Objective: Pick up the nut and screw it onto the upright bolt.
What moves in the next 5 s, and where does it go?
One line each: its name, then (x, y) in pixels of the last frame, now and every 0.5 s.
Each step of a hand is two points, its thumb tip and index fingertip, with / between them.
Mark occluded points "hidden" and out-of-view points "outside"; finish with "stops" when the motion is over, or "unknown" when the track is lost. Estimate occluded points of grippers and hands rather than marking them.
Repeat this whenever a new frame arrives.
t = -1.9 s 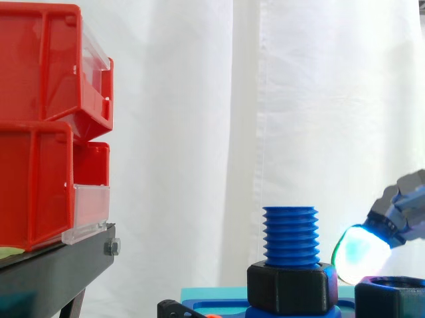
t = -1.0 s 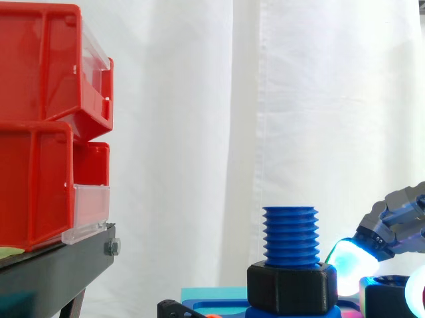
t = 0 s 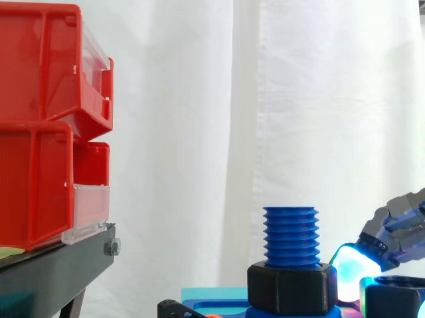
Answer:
black hex nut: (401, 300) (402, 301) (404, 301) (405, 301) (405, 301) (405, 301) (405, 301) (402, 300) (398, 299) (389, 298) (388, 298)
five-fingered robot hand: (423, 317)/(343, 297) (423, 313)/(347, 296) (419, 287)/(358, 291) (411, 265)/(349, 283) (422, 275)/(347, 283) (424, 286)/(355, 284) (424, 292)/(362, 289) (424, 297)/(360, 290) (424, 299)/(357, 291) stops

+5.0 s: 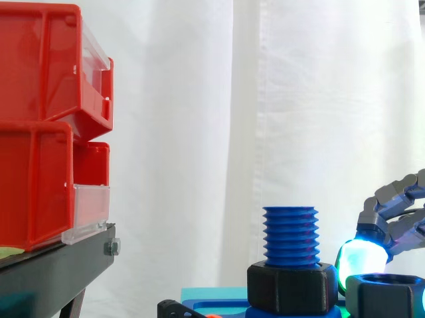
black hex nut: (388, 298) (393, 295) (388, 286) (381, 220) (340, 144) (305, 133) (289, 157) (286, 173) (286, 176) stops
five-fingered robot hand: (424, 300)/(356, 293) (424, 295)/(363, 294) (424, 280)/(357, 284) (418, 211)/(347, 228) (370, 132)/(311, 164) (335, 122)/(278, 154) (319, 148)/(261, 175) (317, 164)/(257, 189) (317, 167)/(256, 193) (318, 167)/(255, 196) (319, 167)/(255, 199)

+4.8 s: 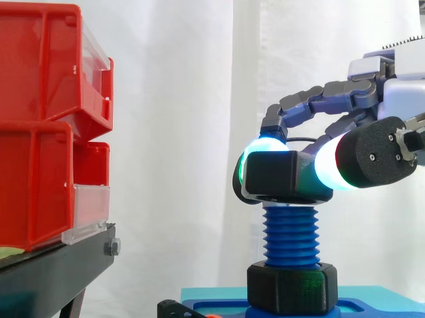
black hex nut: (288, 177) (288, 179) (289, 180) (289, 181) (288, 182) (286, 185) (288, 190) (290, 194) (291, 198) (289, 198) (286, 203)
five-fingered robot hand: (319, 167)/(255, 197) (318, 167)/(256, 201) (318, 167)/(257, 205) (317, 168)/(256, 210) (314, 170)/(254, 217) (311, 172)/(256, 221) (313, 175)/(254, 220) (316, 178)/(252, 218) (318, 180)/(251, 219) (319, 182)/(257, 225) (320, 189)/(261, 223)

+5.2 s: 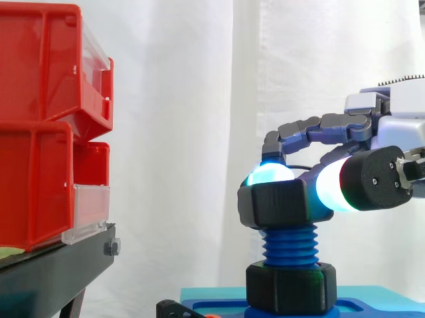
black hex nut: (286, 203) (286, 205) (287, 203) (288, 203) (288, 203) (288, 203) (290, 204) (291, 209) (291, 213) stops
five-fingered robot hand: (320, 189)/(261, 223) (321, 192)/(260, 222) (321, 190)/(229, 216) (308, 133)/(218, 203) (303, 68)/(211, 192) (306, 68)/(216, 197) (306, 75)/(221, 204) (301, 84)/(234, 209) (296, 97)/(254, 212) (292, 106)/(273, 210) (284, 84)/(256, 199)

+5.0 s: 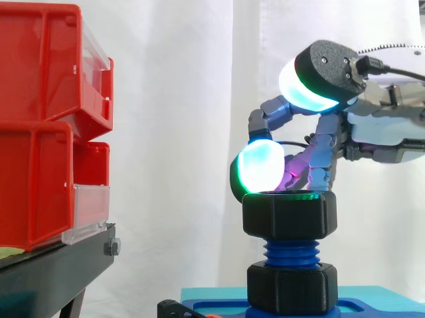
five-fingered robot hand: (284, 84)/(256, 199) (281, 63)/(193, 151) (290, 58)/(196, 164) (298, 69)/(204, 185) (305, 91)/(220, 205) (303, 96)/(237, 209) (297, 107)/(254, 210) (295, 119)/(271, 211) (295, 124)/(280, 212) (287, 91)/(235, 175) (288, 76)/(202, 155)

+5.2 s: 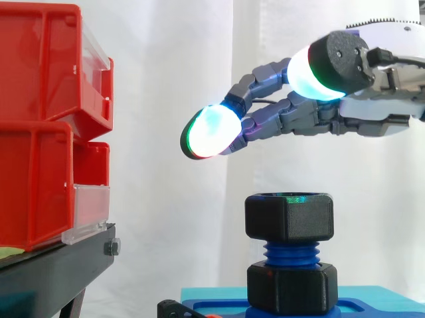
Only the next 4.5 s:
five-fingered robot hand: (292, 76)/(196, 154) (300, 76)/(198, 168) (304, 82)/(212, 185) (306, 96)/(219, 201) (305, 140)/(213, 229) (299, 143)/(218, 238) (297, 146)/(250, 247) (292, 146)/(272, 244) (286, 116)/(230, 211) (281, 87)/(189, 179)

